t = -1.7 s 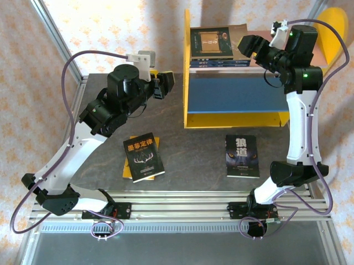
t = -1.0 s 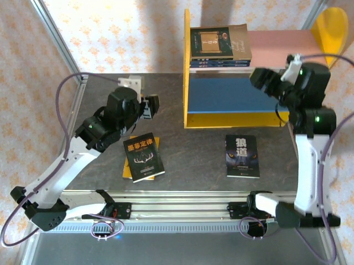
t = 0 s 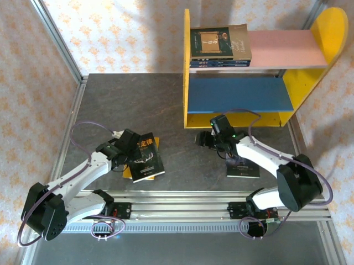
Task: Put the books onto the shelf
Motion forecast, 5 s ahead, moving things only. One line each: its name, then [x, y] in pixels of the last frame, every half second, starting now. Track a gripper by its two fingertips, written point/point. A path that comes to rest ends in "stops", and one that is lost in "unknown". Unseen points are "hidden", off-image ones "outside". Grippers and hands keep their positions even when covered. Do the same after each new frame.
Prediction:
black book with antlers: [144, 157] [147, 155] [151, 152] [155, 149] [154, 150] [153, 150] stops
robot's left gripper: [124, 155]/[135, 152] [129, 160]/[140, 157] [132, 158]/[142, 155] [143, 148]/[151, 146] [139, 150]/[148, 149] [135, 150]/[144, 148] [131, 150]/[141, 148] [129, 156]/[139, 154] [131, 157]/[141, 154] [135, 156]/[144, 153] [136, 155]/[144, 153]
robot's right gripper: [199, 141]/[211, 144] [181, 143]/[193, 144] [171, 147]/[182, 148] [169, 147]/[180, 149] [172, 147]/[183, 148] [166, 145]/[178, 147] [157, 151]/[169, 151] [158, 151]/[165, 151] stops

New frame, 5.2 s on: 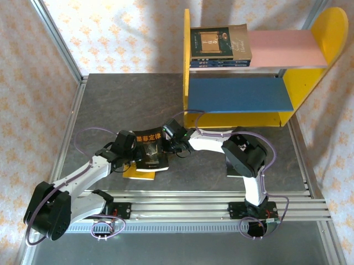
black book with antlers: [151, 149] [152, 148] [153, 147] [154, 146] [154, 146] [153, 138] [148, 127] [146, 117] [146, 112] [149, 115] [152, 119]
robot's left gripper: [136, 154]/[144, 152] [137, 155]/[143, 153] [139, 152]/[144, 151] [146, 147]/[150, 146] [146, 146]/[148, 145] [148, 139]/[150, 138] [145, 131]/[147, 130] [143, 122]/[144, 121] [147, 116]/[148, 115] [148, 116]/[149, 115] [147, 120]/[153, 115]
robot's right gripper: [159, 150]/[163, 150] [159, 150]/[163, 150] [160, 149]/[164, 149] [160, 149]/[164, 149] [159, 149]/[167, 149] [171, 144]/[180, 144] [179, 131]/[188, 133] [174, 127]/[184, 136] [162, 123]/[167, 136] [162, 120]/[163, 125] [164, 122]/[165, 124]

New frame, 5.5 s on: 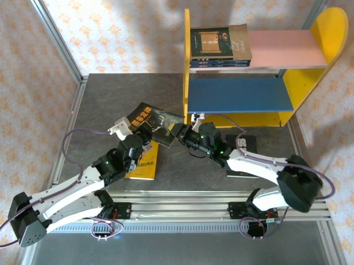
black book with antlers: [155, 124] [175, 142] [198, 140] [212, 125] [215, 109] [216, 98] stops
robot's left gripper: [135, 127]/[145, 122] [118, 123]/[130, 117] [135, 120]/[147, 116] [142, 119]/[154, 116] stops
robot's right gripper: [170, 128]/[171, 129] [188, 144]/[190, 144] [212, 141]/[214, 142] [232, 121]/[233, 122] [232, 106]/[233, 107] [230, 98]/[231, 98] [229, 95]/[229, 95] [228, 96]/[229, 97] [228, 93]/[230, 96] [227, 91]/[234, 96] [232, 94]/[241, 98]

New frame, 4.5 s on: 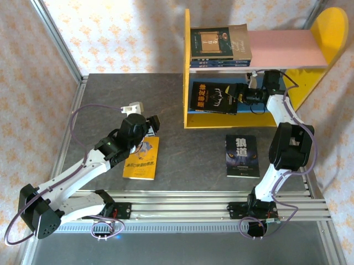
robot's left gripper: [143, 119]/[155, 117] [143, 120]/[154, 118] [142, 121]/[154, 118] [142, 121]/[154, 119] [143, 121]/[154, 119] [143, 122]/[155, 120] [143, 122]/[155, 120] [143, 122]/[155, 120] [142, 123]/[154, 121] [133, 133]/[146, 130] [135, 150]/[147, 148]
robot's right gripper: [227, 91]/[234, 96] [232, 94]/[241, 98] [231, 99]/[240, 102] [231, 100]/[238, 103] [229, 100]/[235, 102] [227, 98]/[233, 100] [226, 97]/[232, 99] [225, 97]/[232, 99] [223, 96]/[232, 99] [228, 96]/[240, 100] [225, 126]/[238, 130]

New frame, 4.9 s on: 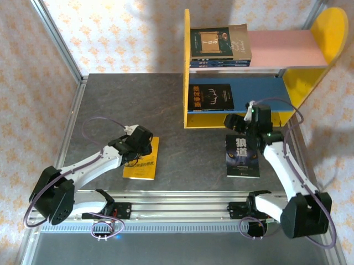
yellow book: [142, 158] [142, 158] [172, 153] [179, 153] [182, 154] stops
robot's left gripper: [134, 148]/[146, 146] [142, 153]/[153, 151] [170, 149]/[179, 146] [184, 152]/[192, 149] [171, 145]/[181, 144] [163, 153]/[173, 152] [165, 155]/[174, 155] [166, 154]/[176, 154] [163, 151]/[173, 151] stops
robot's right gripper: [228, 119]/[241, 123] [217, 142]/[229, 146] [215, 138]/[227, 143] [212, 141]/[224, 146] [201, 148]/[214, 151] [192, 150]/[205, 152] [190, 146]/[203, 148] [188, 143]/[201, 144] [190, 148]/[203, 149] [188, 152]/[200, 152] [190, 153]/[199, 153]

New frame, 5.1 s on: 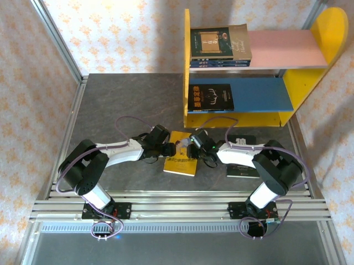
yellow book: [182, 153] [177, 152] [176, 150] [176, 149] [176, 148] [172, 143] [164, 135] [154, 125] [144, 116] [143, 116] [144, 118]
robot's left gripper: [163, 151]/[173, 150] [165, 151]/[174, 150] [164, 147]/[174, 145] [166, 147]/[173, 146] [168, 148]/[171, 147] [168, 146]/[169, 146] [155, 131]/[157, 131] [143, 118]/[145, 117] [141, 117]/[142, 115] [141, 120]/[142, 119] [139, 122]/[143, 117]
robot's right gripper: [190, 152]/[197, 153] [188, 150]/[192, 150] [185, 148]/[188, 148] [183, 147]/[187, 148] [180, 147]/[188, 147] [178, 147]/[188, 148] [175, 143]/[186, 146] [161, 132]/[168, 141] [158, 127]/[162, 137] [158, 126]/[159, 130] [163, 126]/[163, 128]

